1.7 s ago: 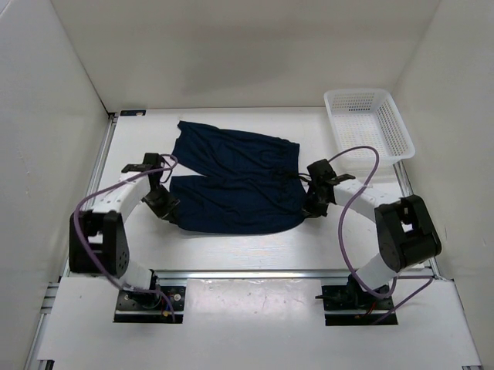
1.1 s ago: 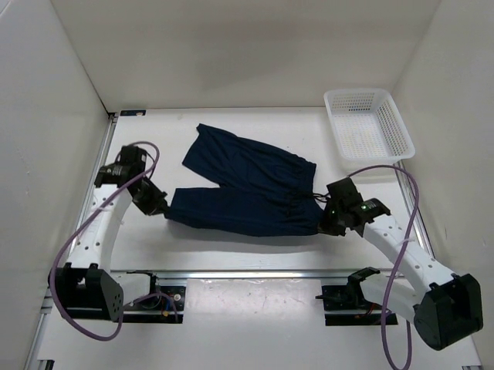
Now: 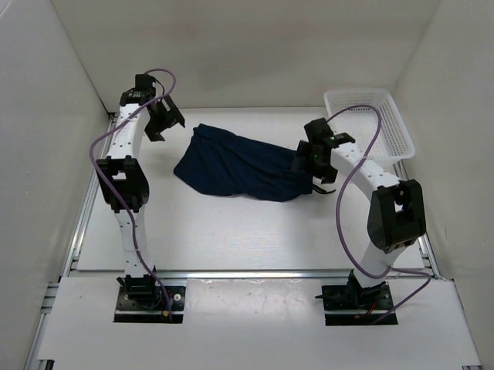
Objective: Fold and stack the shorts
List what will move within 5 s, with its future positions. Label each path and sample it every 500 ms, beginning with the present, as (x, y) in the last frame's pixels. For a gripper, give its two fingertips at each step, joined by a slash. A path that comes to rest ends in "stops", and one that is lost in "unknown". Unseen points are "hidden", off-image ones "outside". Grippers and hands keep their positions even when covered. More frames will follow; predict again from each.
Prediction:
navy blue shorts: (241, 165) (239, 164) (239, 173) (240, 198) (242, 213) (242, 213) (243, 212) (245, 209) (245, 200) stops
robot's left gripper: (166, 139)/(184, 127) (172, 170)/(191, 161) (187, 163)/(187, 163) (169, 193)/(169, 193) (168, 189)/(179, 184) (186, 186)/(198, 180) (194, 183)/(194, 183) (190, 165)/(190, 165) (188, 165)/(204, 158) (171, 190)/(187, 184) (172, 190)/(188, 184)
robot's right gripper: (298, 174)/(322, 182) (292, 183)/(314, 192) (296, 181)/(299, 183) (304, 220)/(309, 221) (308, 221)/(336, 226) (312, 201)/(329, 205) (313, 202)/(313, 202) (322, 197)/(322, 197) (317, 182)/(341, 191) (318, 218)/(330, 225) (314, 224)/(314, 224)

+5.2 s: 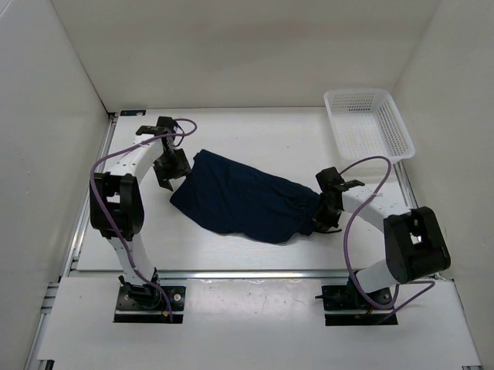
navy blue shorts: (242, 199) (242, 199) (242, 199) (242, 199) (242, 199) (242, 197) (263, 198) (268, 198) (260, 194) (244, 194) (236, 194)
robot's right gripper: (318, 227)/(318, 227) (310, 205)/(311, 205) (301, 216)/(305, 217) (314, 202)/(339, 212) (307, 216)/(329, 228) (304, 212)/(304, 212) (330, 198)/(331, 198) (323, 183)/(325, 183) (285, 169)/(286, 169) (251, 167)/(254, 166) (232, 162)/(239, 160)

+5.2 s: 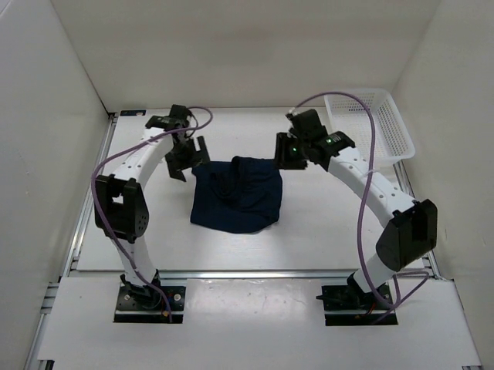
navy blue shorts: (236, 194) (236, 194) (236, 194) (236, 194) (236, 194) (232, 195) (227, 198) (227, 199) (227, 199) (226, 199) (208, 199)
robot's left gripper: (187, 180)/(210, 172) (222, 166)/(245, 163) (234, 172)/(234, 172) (222, 167)/(224, 166) (233, 180)/(245, 178) (229, 175)/(229, 175) (196, 194)/(219, 188) (197, 199)/(215, 193) (204, 199)/(214, 196) (209, 193)/(209, 193) (190, 177)/(191, 176)
robot's right gripper: (271, 167)/(282, 167) (295, 185)/(310, 187) (301, 187)/(315, 190) (302, 190)/(316, 193) (302, 192)/(316, 195) (303, 191)/(317, 194) (303, 192)/(317, 195) (303, 195)/(318, 198) stops

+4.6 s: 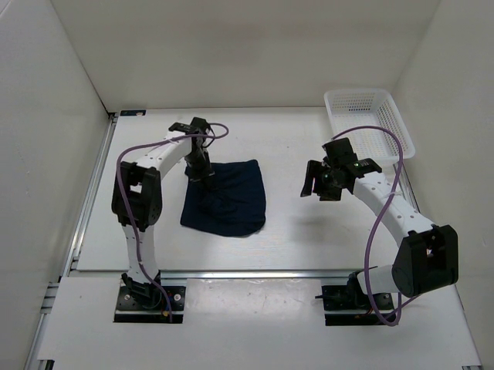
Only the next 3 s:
navy blue shorts: (225, 199) (205, 199) (195, 198) (193, 198) (211, 200) (234, 204) (229, 207)
robot's left gripper: (208, 190)/(209, 189) (184, 180)/(185, 179) (171, 193)/(172, 192) (168, 190)/(169, 190) (179, 187)/(180, 187) (205, 193)/(206, 192) (183, 190)/(206, 184)
robot's right gripper: (302, 194)/(319, 198) (301, 194)/(320, 198) (256, 205)/(276, 205) (218, 214)/(233, 213) (242, 210)/(242, 210) (265, 209)/(284, 210) (271, 206)/(294, 206)

